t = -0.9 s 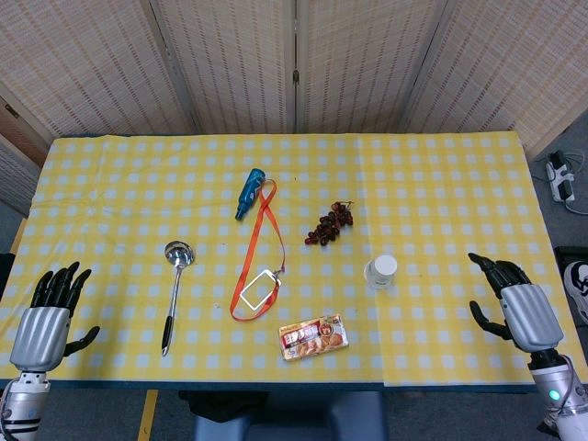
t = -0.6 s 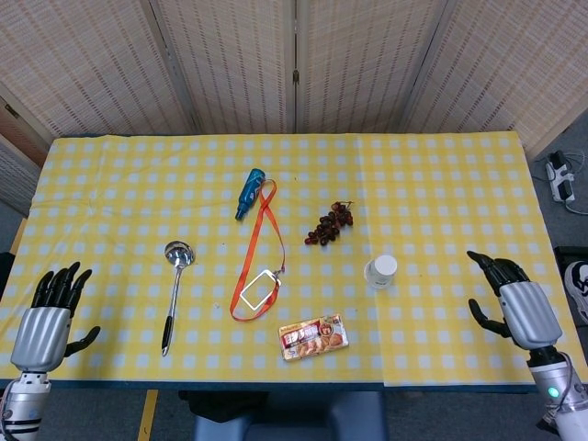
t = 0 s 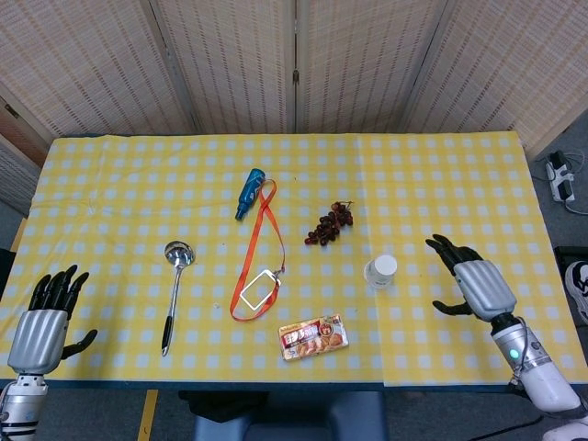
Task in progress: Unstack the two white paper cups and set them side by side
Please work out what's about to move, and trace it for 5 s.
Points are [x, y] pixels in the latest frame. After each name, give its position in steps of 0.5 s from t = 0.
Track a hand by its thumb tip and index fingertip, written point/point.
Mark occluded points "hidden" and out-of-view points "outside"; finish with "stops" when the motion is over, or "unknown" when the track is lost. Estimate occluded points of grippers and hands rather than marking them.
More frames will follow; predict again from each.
white paper cup: [380, 271] [380, 271] [380, 271] [380, 271] [380, 271] [379, 271] [383, 264] [386, 253] [356, 268] [354, 274] [354, 274]
right robot hand: [434, 302]/[425, 241] [405, 286]/[393, 244] [396, 281]/[383, 245] [391, 279]/[380, 249] [389, 278]/[379, 252] [388, 277]/[379, 253] [393, 272]/[382, 246] [399, 264]/[387, 235] [368, 277]/[356, 251] [364, 280]/[352, 256] [363, 279]/[352, 256]

